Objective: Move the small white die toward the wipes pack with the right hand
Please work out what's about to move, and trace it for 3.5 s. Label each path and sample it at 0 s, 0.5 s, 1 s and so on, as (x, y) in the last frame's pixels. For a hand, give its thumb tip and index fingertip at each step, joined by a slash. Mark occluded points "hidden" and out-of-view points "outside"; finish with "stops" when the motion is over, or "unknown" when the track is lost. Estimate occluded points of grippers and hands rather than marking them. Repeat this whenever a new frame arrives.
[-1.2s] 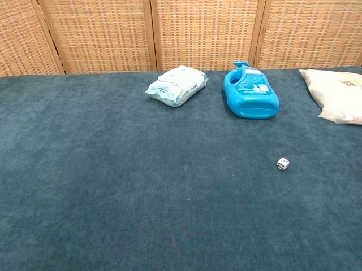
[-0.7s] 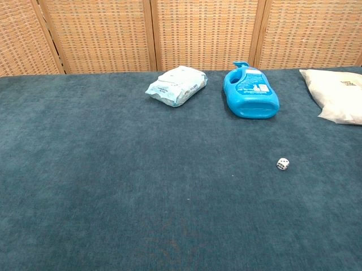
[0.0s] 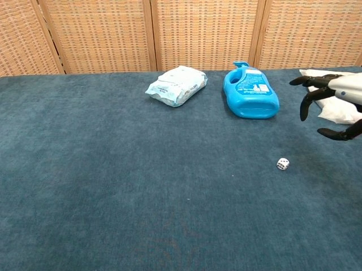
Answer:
small white die: (283, 164) (283, 164) (283, 164) (283, 164) (282, 157) (269, 117) (238, 80) (174, 124)
right robot hand: (318, 130)/(303, 120) (306, 152)/(292, 142) (296, 165)/(282, 155) (289, 166)/(277, 158) (286, 158)/(280, 152) (274, 118)/(268, 111) (261, 70)/(251, 55) (270, 68)/(244, 23)

